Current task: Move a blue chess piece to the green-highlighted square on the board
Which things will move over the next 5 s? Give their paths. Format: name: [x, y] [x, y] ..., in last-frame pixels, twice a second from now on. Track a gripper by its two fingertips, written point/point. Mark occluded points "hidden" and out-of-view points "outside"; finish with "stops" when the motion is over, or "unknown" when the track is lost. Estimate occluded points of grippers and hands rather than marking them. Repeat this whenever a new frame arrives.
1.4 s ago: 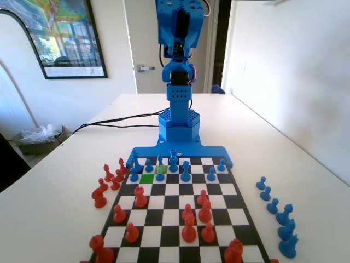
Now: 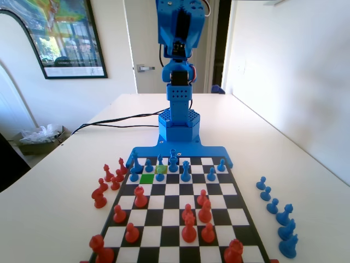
gripper: [187, 70]/[174, 70] [188, 71]/[187, 70] [181, 84]/[181, 84] [166, 131]/[166, 131] [167, 148]/[166, 148] [167, 158]/[165, 158] [164, 162]/[159, 162] [162, 167]/[158, 167] [165, 168]/[161, 168] [164, 171]/[160, 171] [163, 173]/[161, 174]

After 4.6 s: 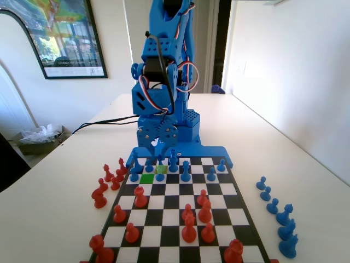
blue chess bishop: [160, 165] [160, 165] [159, 158] [151, 161] [145, 167] [145, 170] [145, 173] stops
gripper: [163, 171]/[158, 172] [164, 173]/[162, 173] [165, 166]/[163, 166] [154, 169]/[152, 169] [148, 184]/[146, 184] [152, 182]/[150, 182] [153, 183]/[151, 183] [151, 186]/[146, 186] [150, 184]/[142, 184] [147, 168]/[147, 168] [172, 108]/[172, 108]

